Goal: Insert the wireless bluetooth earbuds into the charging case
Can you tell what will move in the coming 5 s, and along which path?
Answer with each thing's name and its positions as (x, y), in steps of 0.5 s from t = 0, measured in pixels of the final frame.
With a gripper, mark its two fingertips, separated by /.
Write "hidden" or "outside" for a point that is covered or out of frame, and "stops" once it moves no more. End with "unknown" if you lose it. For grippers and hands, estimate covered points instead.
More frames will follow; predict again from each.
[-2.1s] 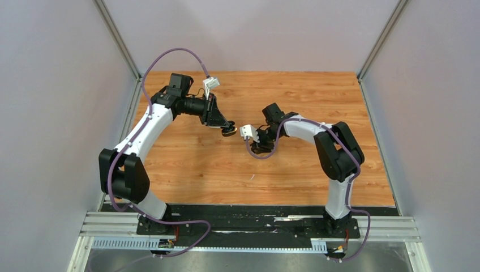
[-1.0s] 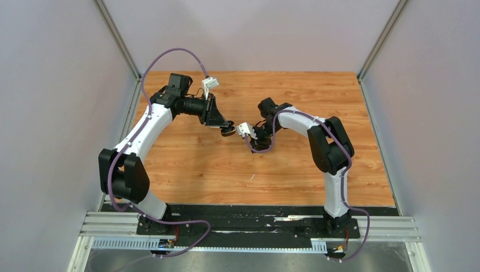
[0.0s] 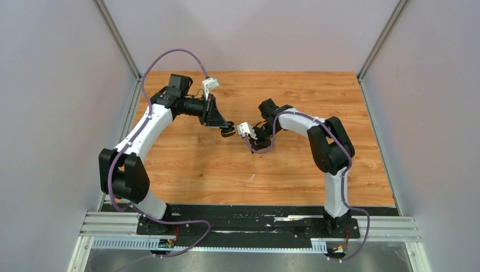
black charging case: (228, 130) (231, 126) (235, 122) stops
black earbud: (253, 152) (248, 135) (242, 118) (239, 120) (236, 122) hidden hidden hidden hidden hidden hidden
robot's left gripper: (226, 123)/(228, 125) (226, 117)/(228, 118) (232, 116)/(234, 117) (231, 115)/(233, 115) (232, 118)/(234, 119) stops
robot's right gripper: (253, 151)/(253, 149) (255, 122)/(256, 120) (244, 117)/(245, 115) (239, 119)/(239, 117) (236, 123)/(236, 121) stops

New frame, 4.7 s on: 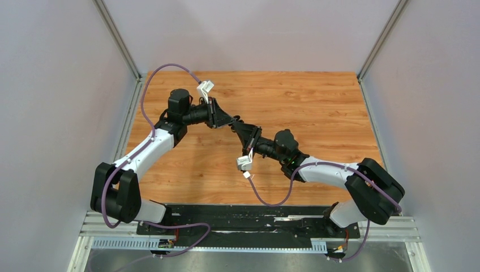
black charging case: (235, 124) (235, 124) (235, 125) (236, 125) (236, 125) (235, 124) (235, 125) (231, 129) (225, 134) stops
robot's left gripper: (234, 119)/(235, 120) (234, 119)/(235, 120) (234, 120)/(236, 120) (234, 120)/(235, 120) (234, 120)/(236, 121) (234, 120)/(236, 121) (234, 121)/(235, 122) (229, 124)/(230, 126) (224, 129)/(225, 131) stops
robot's right gripper: (235, 125)/(235, 124) (236, 126)/(235, 121) (236, 127)/(235, 121) (236, 129)/(234, 122) (237, 129)/(234, 121) (240, 134)/(237, 125) (245, 129)/(243, 116) (267, 129)/(269, 121) (267, 150)/(268, 143) (258, 143)/(258, 140) (256, 144)/(257, 140)

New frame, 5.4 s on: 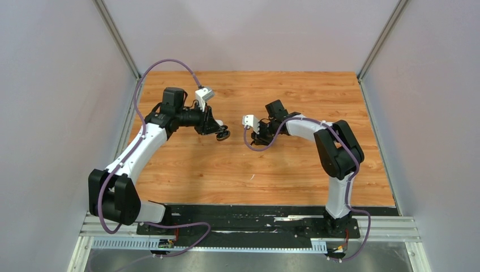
black charging case: (223, 134) (223, 134) (224, 133) (228, 132) (235, 133) (231, 133) (222, 132) stops
black earbud: (254, 143) (253, 143) (252, 143) hidden hidden hidden (287, 170) hidden (285, 167) stops
robot's left gripper: (220, 127)/(222, 129) (220, 128)/(222, 129) (220, 127)/(221, 128) (227, 126)/(229, 127) (234, 127)/(236, 129) (229, 127)/(231, 128) (219, 126)/(221, 127) stops
robot's right gripper: (256, 144)/(256, 140) (254, 145)/(255, 141) (256, 143)/(256, 141) (262, 123)/(262, 120) (257, 118)/(257, 115) (281, 154)/(280, 152) (290, 169)/(290, 167) (287, 169)/(286, 163) (280, 136)/(284, 122) (280, 138)/(284, 131) (284, 161)/(286, 154)

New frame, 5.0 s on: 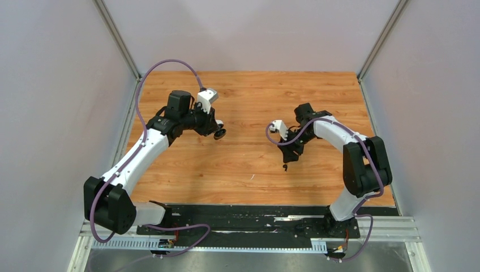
black charging case: (220, 133) (220, 133) (221, 133) (221, 133) (221, 132) (221, 132) (221, 133) (222, 134) (224, 135) (233, 135) (241, 135)
black earbud: (285, 167) (285, 167) (285, 167) (284, 166) (283, 166) (283, 165) (282, 163) (281, 161) (277, 152) (267, 143) (257, 135)
robot's left gripper: (217, 126)/(219, 127) (217, 126)/(219, 128) (217, 126)/(219, 128) (217, 126)/(219, 128) (217, 125)/(219, 127) (217, 125)/(219, 127) (217, 125)/(219, 126) (217, 126)/(219, 127) (221, 128)/(223, 129) (237, 126)/(238, 127) (244, 128)/(245, 130)
robot's right gripper: (284, 162)/(286, 154) (286, 166)/(288, 160) (284, 167)/(285, 161) (281, 165)/(282, 158) (282, 164)/(283, 158) (282, 164)/(284, 158) (281, 164)/(285, 159) (283, 164)/(284, 162) (275, 144)/(276, 142) (255, 127)/(256, 124) (252, 130)/(253, 128)

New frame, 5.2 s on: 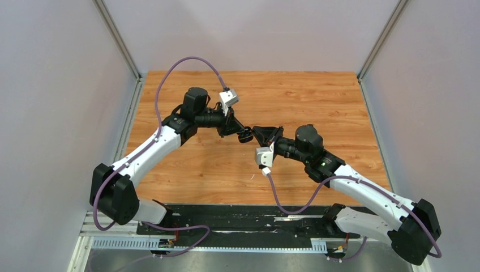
robot's right gripper: (253, 132)/(253, 130) (252, 133)/(252, 131) (252, 134)/(252, 131) (252, 134)/(251, 132) (251, 135)/(250, 133) (254, 136)/(251, 130) (260, 136)/(258, 122) (256, 136)/(260, 121) (250, 137)/(252, 123) stops

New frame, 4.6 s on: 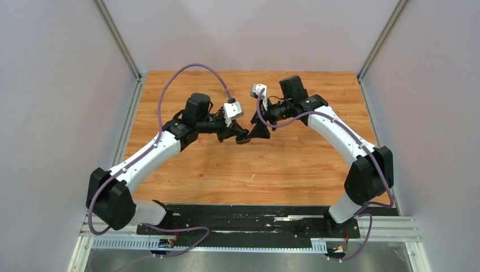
black charging case: (243, 137) (243, 137) (242, 137) (242, 137) (245, 153) (250, 159) stops
robot's left gripper: (242, 130)/(243, 132) (243, 130)/(243, 132) (242, 130)/(243, 131) (241, 129)/(242, 130) (245, 148)/(246, 149) (252, 154)/(252, 155) (251, 149)/(253, 153) (243, 129)/(246, 134) (204, 94)/(221, 107) (184, 105)/(204, 110) (183, 95)/(204, 101)
robot's right gripper: (249, 136)/(251, 123) (248, 134)/(250, 121) (249, 136)/(252, 122) (247, 134)/(251, 121) (263, 137)/(268, 125) (267, 141)/(273, 130) (268, 140)/(274, 129) (269, 135)/(280, 122) (280, 96)/(301, 88) (294, 87)/(318, 87) (299, 86)/(324, 86)

